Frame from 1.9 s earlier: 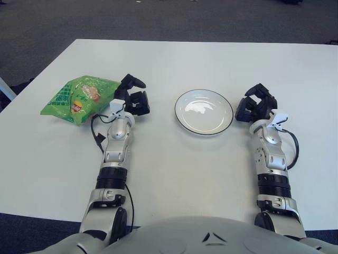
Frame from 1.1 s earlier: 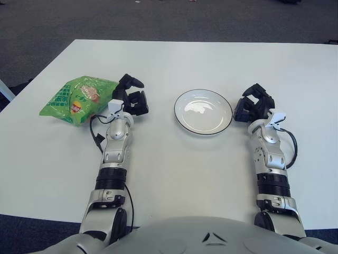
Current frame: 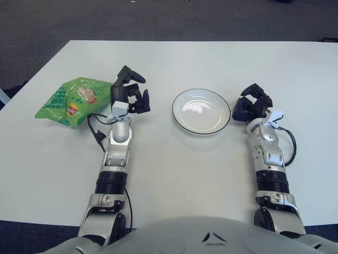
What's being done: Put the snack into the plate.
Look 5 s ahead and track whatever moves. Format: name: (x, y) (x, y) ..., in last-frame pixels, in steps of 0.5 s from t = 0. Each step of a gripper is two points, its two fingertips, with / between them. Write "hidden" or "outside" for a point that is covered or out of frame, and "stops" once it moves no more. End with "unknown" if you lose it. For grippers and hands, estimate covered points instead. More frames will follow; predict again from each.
left gripper: (146, 90)/(145, 82) (154, 94)/(151, 83) (153, 104)/(149, 93) (142, 107)/(137, 95) (124, 107)/(119, 94) (116, 104)/(110, 91) (114, 106)/(108, 91) (116, 105)/(108, 87) (116, 103)/(107, 84) (108, 100)/(96, 81) (102, 97)/(86, 73)

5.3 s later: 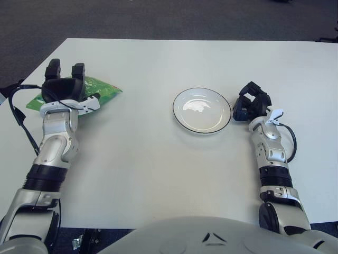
green snack bag: (73, 98) (71, 98) (73, 94) (74, 94) (76, 93) (76, 93) (78, 94) (81, 94) (97, 92) (115, 89) (126, 81)
left gripper: (99, 95)/(80, 67) (98, 103)/(79, 75) (99, 101)/(79, 75) (101, 100)/(80, 75) (101, 98)/(84, 78) (96, 95)/(86, 78) (96, 97)/(89, 79) (97, 99)/(92, 80) (111, 97)/(111, 79) (127, 94)/(128, 76) (138, 86)/(140, 68)

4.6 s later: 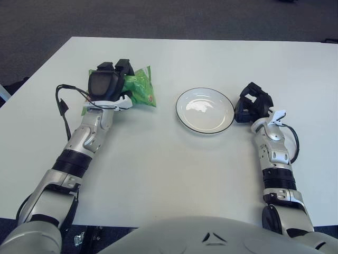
green snack bag: (119, 88) (128, 79) (139, 77) (155, 75) (168, 79) (181, 83) (192, 87) (197, 91) (198, 94) (199, 97) (199, 100)
left gripper: (130, 93)/(131, 76) (139, 84)/(143, 67) (151, 83)/(155, 65) (166, 82)/(172, 65) (176, 85)/(184, 69) (185, 89)/(196, 72) (194, 92)/(207, 76) (199, 95)/(211, 80) (200, 97)/(213, 83) (202, 100)/(214, 87) (203, 103)/(215, 90)

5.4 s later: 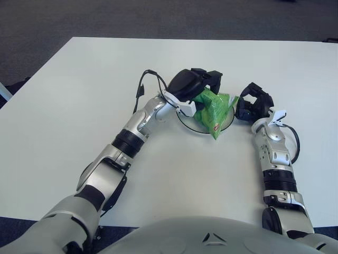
left gripper: (204, 106)/(215, 94) (204, 110)/(214, 99) (204, 124)/(216, 102) (201, 133)/(223, 100) (199, 135)/(228, 96) (200, 137)/(231, 92) (198, 130)/(226, 79) (186, 120)/(210, 67) (167, 114)/(182, 60) (139, 107)/(136, 68) (126, 97)/(124, 85)

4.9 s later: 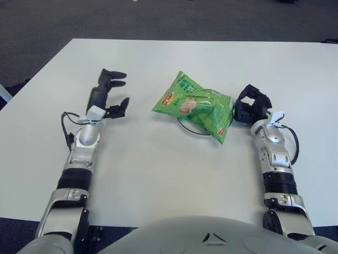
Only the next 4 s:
left gripper: (128, 98)/(126, 83) (115, 93)/(119, 93) (115, 94)/(119, 92) (116, 95)/(119, 91) (125, 96)/(128, 92) (130, 98)/(132, 95) stops
right gripper: (239, 99)/(240, 98) (240, 99)/(241, 98) (239, 99)/(240, 98) (239, 99)/(240, 98) (243, 98)/(245, 97) (250, 96)/(252, 96) (254, 93)/(256, 93) (256, 91)/(259, 92) (256, 91)/(258, 92)

